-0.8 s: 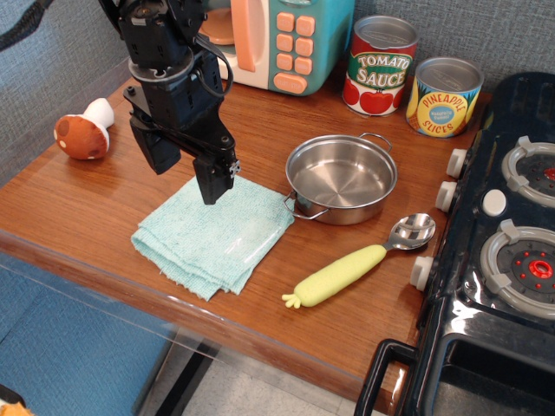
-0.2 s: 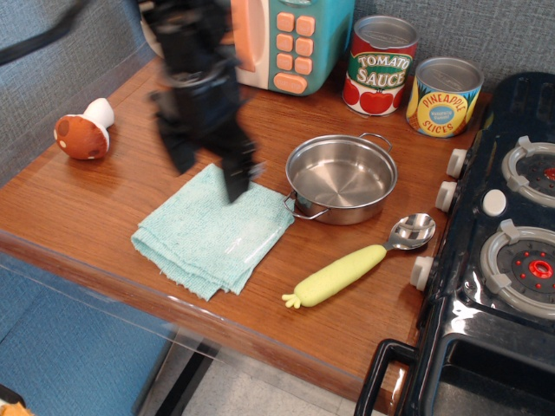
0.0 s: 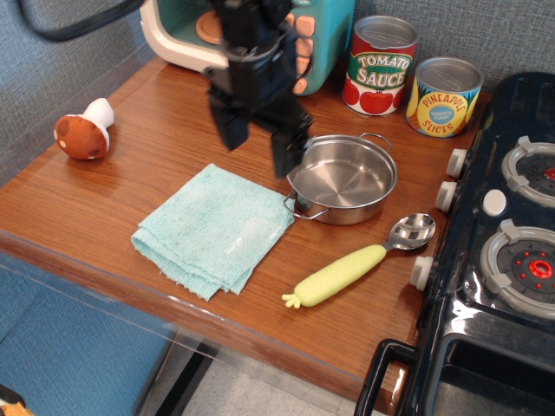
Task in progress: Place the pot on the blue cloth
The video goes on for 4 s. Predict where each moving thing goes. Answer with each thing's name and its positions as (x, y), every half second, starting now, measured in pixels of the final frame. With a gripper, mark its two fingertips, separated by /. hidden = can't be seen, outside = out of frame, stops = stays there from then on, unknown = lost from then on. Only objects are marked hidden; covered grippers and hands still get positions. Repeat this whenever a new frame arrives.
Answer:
silver metal pot: (341, 179) (341, 179) (339, 167) (334, 137) (330, 107) (256, 148) (219, 179) (215, 203) (214, 214)
black robot gripper: (234, 147)/(284, 176) (259, 151)/(306, 173) (274, 146)/(315, 162) (275, 129)/(302, 139) (276, 111)/(289, 116) (197, 157)/(205, 160) (161, 185)/(170, 189) (160, 201)/(173, 206) (153, 186)/(188, 198)

